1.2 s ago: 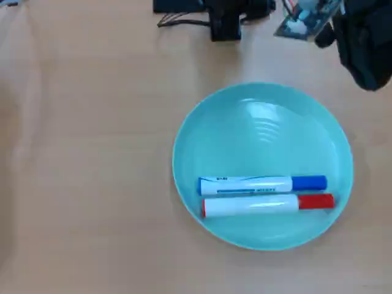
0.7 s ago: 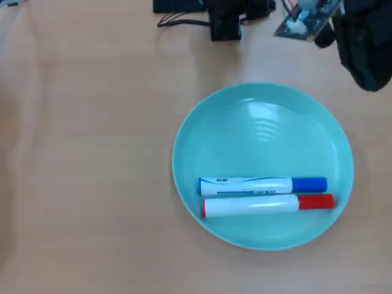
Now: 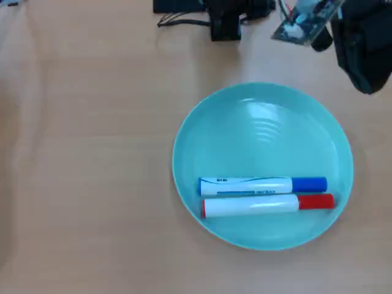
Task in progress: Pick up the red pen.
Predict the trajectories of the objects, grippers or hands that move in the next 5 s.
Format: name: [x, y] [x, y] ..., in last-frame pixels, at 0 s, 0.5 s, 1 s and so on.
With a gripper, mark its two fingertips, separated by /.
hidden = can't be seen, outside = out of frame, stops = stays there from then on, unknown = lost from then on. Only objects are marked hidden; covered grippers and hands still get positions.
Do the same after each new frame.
red-capped white marker: [268, 205] [268, 205] [268, 205] [268, 205] [268, 205] [268, 205] [268, 205] [268, 205] [269, 200] [272, 195] [283, 184]
blue-capped white marker: [262, 186] [262, 186] [262, 186] [262, 186] [262, 186] [262, 185] [262, 181] stops
gripper: [378, 96]/[378, 96] [331, 113]/[331, 113] [294, 123]/[294, 123] [288, 172]/[285, 170] [270, 202]/[264, 191] [267, 216]/[261, 196] [259, 221]/[257, 200] [259, 226]/[257, 205] [257, 213]/[257, 211] [258, 213]/[258, 210] [269, 205]/[268, 202]

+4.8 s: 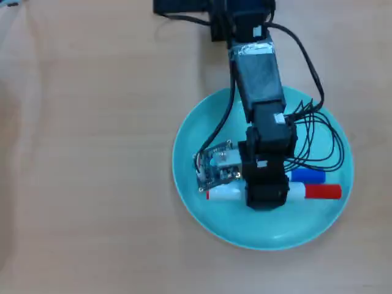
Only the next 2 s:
red-capped white marker: [274, 192] [297, 171] [309, 130] [308, 112] [307, 104]
blue-capped white marker: [262, 175] [262, 186] [263, 199] [263, 188] [262, 183]
gripper: [261, 208]/[261, 205] [284, 194]/[283, 192] [297, 158]/[296, 156] [298, 135]/[296, 133] [295, 133]/[294, 130]

